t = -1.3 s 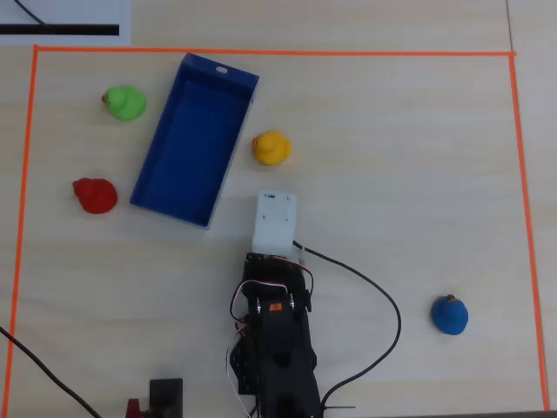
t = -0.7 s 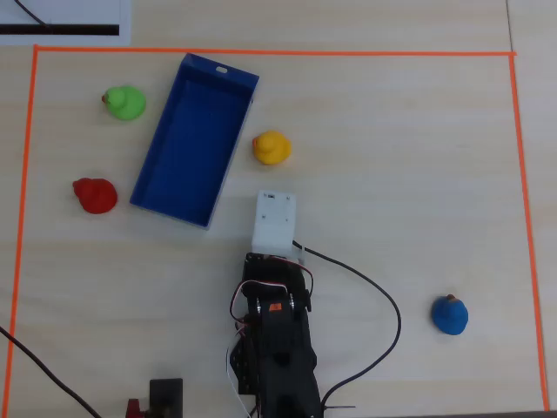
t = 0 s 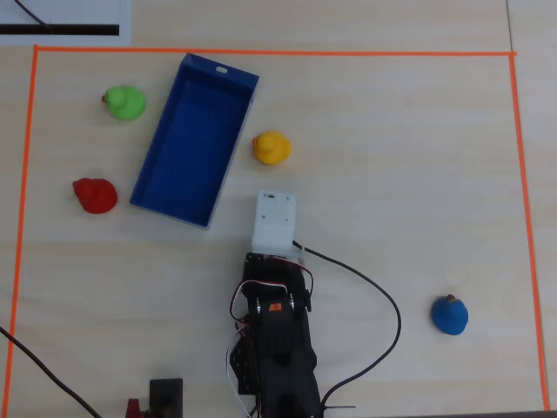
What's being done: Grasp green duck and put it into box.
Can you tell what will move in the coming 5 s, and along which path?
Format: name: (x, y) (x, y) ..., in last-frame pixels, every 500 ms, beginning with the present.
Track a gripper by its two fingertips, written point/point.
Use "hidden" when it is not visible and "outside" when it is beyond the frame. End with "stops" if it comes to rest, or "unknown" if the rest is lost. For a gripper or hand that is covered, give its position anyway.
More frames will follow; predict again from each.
gripper: (268, 259)/(267, 259) (268, 259)/(267, 259) (267, 259)/(266, 259) (264, 259)/(264, 259) (273, 197)/(245, 190) (201, 123)/(162, 117) (164, 96)/(129, 99) (132, 94)/(99, 103) (109, 87)/(79, 100) (116, 67)/(88, 80) (125, 80)/(97, 93)

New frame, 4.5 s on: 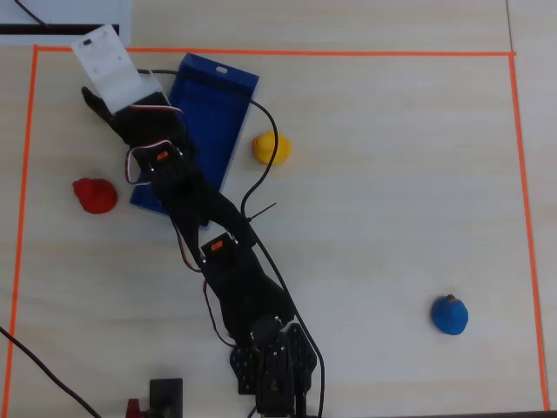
green rubber duck: hidden (124, 103) (124, 100) (123, 94) (123, 89) (194, 147) hidden hidden (178, 191) stops
gripper: (116, 67)/(88, 80) (125, 80)/(97, 93) (124, 89)/(97, 99) (117, 81)/(111, 82) (128, 92)/(121, 93) (216, 174)/(209, 174) (192, 176)/(186, 176) (183, 172)/(162, 168) (260, 171)/(260, 171) (282, 209)/(282, 209) (274, 259)/(274, 259)

